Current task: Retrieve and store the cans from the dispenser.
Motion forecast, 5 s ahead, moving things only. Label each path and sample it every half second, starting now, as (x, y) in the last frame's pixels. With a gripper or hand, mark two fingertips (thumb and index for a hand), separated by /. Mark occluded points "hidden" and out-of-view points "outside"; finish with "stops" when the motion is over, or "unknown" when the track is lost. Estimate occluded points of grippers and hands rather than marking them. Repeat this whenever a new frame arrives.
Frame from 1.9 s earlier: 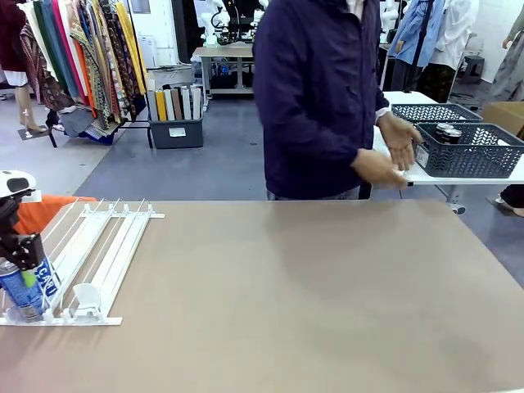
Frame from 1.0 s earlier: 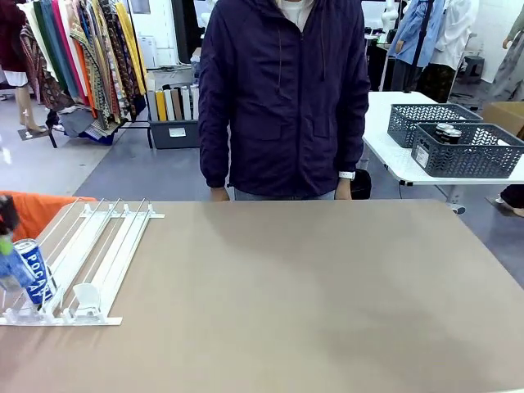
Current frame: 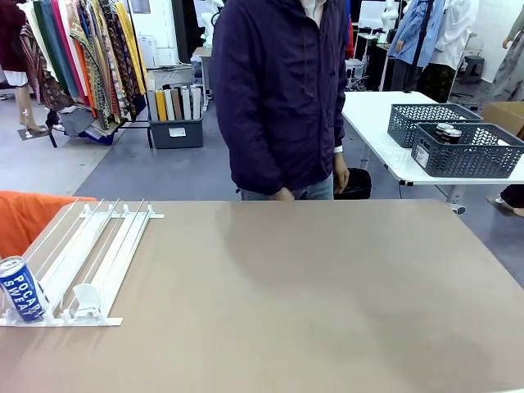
blue Pocari Sweat can: hidden (6, 209) (201, 238) (223, 250) (244, 261) (261, 270) stops
dark gray perforated basket: (434, 126) (434, 126) (432, 124) (435, 162) (437, 199) (439, 230) (440, 238) (441, 245) stops
hand on the left: (293, 199)/(289, 210) (392, 136)/(389, 147) (420, 120)/(416, 131) (404, 140)/(401, 155) (388, 160)/(386, 180) (372, 175)/(370, 198) (352, 175)/(353, 193) (326, 177)/(328, 191) (276, 190)/(275, 201) (236, 200)/(231, 209) (220, 197)/(215, 204)
hand on the right: (341, 187)/(345, 188) (379, 109)/(381, 117) outside outside outside (428, 176)/(441, 175) (415, 178)/(429, 179) (397, 181)/(411, 184) (361, 191)/(371, 196) (333, 198)/(339, 206) (336, 197)/(343, 205)
robot's left gripper: outside outside (207, 234)/(183, 233) (265, 266)/(244, 258) (269, 265)/(249, 257) (274, 267)/(247, 256) (281, 247)/(245, 235) (197, 153)/(158, 162) outside outside outside

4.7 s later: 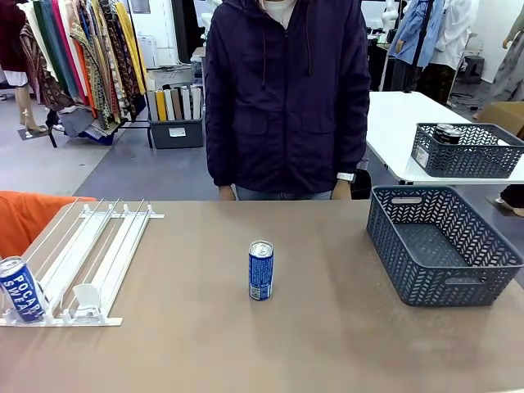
blue Pocari Sweat can: (261, 270) (261, 270) (261, 270) (275, 266) (346, 243) (417, 221) (431, 218) stops
hand on the left: (235, 200)/(231, 209) (200, 190)/(194, 196) (209, 204)/(187, 212) (298, 246)/(255, 266) (366, 228)/(346, 248) (435, 210)/(436, 230) (416, 193)/(418, 210) (337, 174)/(331, 184) (240, 189)/(233, 195) (223, 198)/(217, 205) (221, 198)/(215, 206)
hand on the right: (333, 198)/(340, 206) (339, 197)/(346, 205) (348, 197)/(355, 205) (358, 196)/(363, 204) outside outside outside (348, 199)/(354, 206) (329, 198)/(336, 206) (324, 197)/(331, 205) (323, 197)/(330, 205)
robot's left gripper: outside outside outside outside (9, 221)/outside (11, 230)/outside (24, 264)/outside (31, 276)/outside (34, 282)/outside (31, 285)/outside (28, 285)/(0, 287)

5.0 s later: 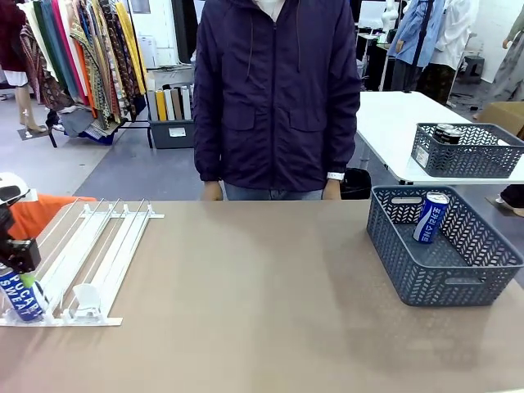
blue Pocari Sweat can: (21, 289) (11, 258) (2, 228) (1, 228) (93, 236) (232, 252) (268, 270) (264, 269) (266, 270) (266, 270) (279, 265)
hand on the left: (221, 198)/(215, 206) (222, 198)/(217, 204) (230, 198)/(225, 204) (258, 198)/(253, 206) (266, 198)/(260, 206) (257, 199)/(251, 206) outside outside outside (287, 195)/(282, 203) (294, 232)/(276, 256)
hand on the right: (323, 197)/(330, 205) (320, 198)/(327, 206) (332, 198)/(339, 206) (355, 199)/(361, 208) (360, 199)/(366, 208) (352, 199)/(358, 207) (349, 198)/(355, 207) (349, 198)/(355, 207) (350, 199)/(355, 208) (350, 199)/(356, 208) (353, 198)/(359, 205)
robot's left gripper: (28, 285)/(0, 287) (16, 255)/outside outside outside (53, 217)/(21, 217) (246, 252)/(224, 242) (281, 275)/(262, 263) (275, 270)/(255, 259) (281, 262)/(250, 246) (235, 190)/(199, 187) (56, 155)/(42, 187)

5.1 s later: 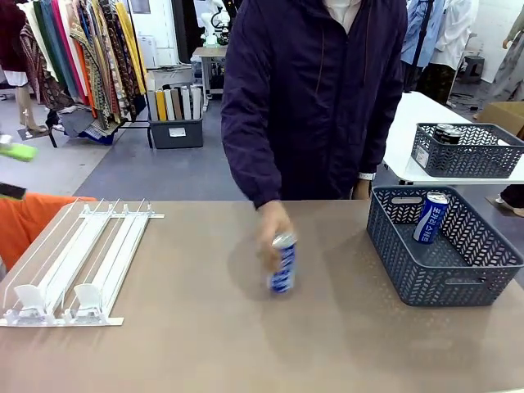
blue Pocari Sweat can: (431, 218) (431, 218) (431, 218) (431, 218) (431, 218) (431, 218) (431, 218) (445, 170) (462, 96) hidden (409, 122)
blue Pocari Sweat can: (282, 264) (412, 202) (402, 217) (402, 217) (401, 217) (401, 217) (401, 217) (422, 172) (451, 102) hidden (404, 124)
dark gray perforated basket: (441, 245) (441, 245) (441, 245) (441, 245) (441, 245) (441, 245) (442, 245) (458, 191) (480, 105) (459, 100) (439, 122)
hand on the left: (295, 239)/(275, 266) (424, 182)/(426, 201) (413, 194)/(409, 204) (323, 197)/(318, 207) (232, 200)/(228, 210) (253, 196)/(248, 206) (342, 189)/(340, 210) (414, 155)/(416, 177) (465, 95)/(468, 105) (458, 93)/(457, 101) (425, 104)/(422, 114)
hand on the right: (354, 197)/(359, 205) (354, 196)/(359, 204) (351, 196)/(358, 204) (343, 197)/(350, 205) (335, 198)/(341, 206) (350, 196)/(359, 200) (408, 190)/(419, 191) (436, 147)/(446, 147) (432, 83)/(442, 82) outside outside
robot's left gripper: (30, 159)/(24, 193) outside outside stops

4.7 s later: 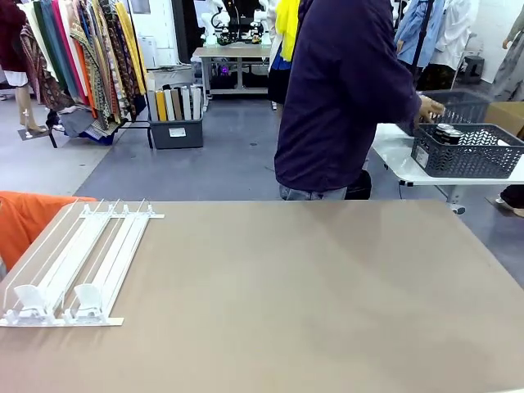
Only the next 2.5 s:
dark gray perforated basket: (442, 114) (436, 127) stops
hand on the left: (443, 106)/(441, 115) (413, 102)/(409, 114) (295, 164)/(290, 174) (225, 202)/(220, 211) (227, 204)/(222, 214) (228, 205)/(224, 215)

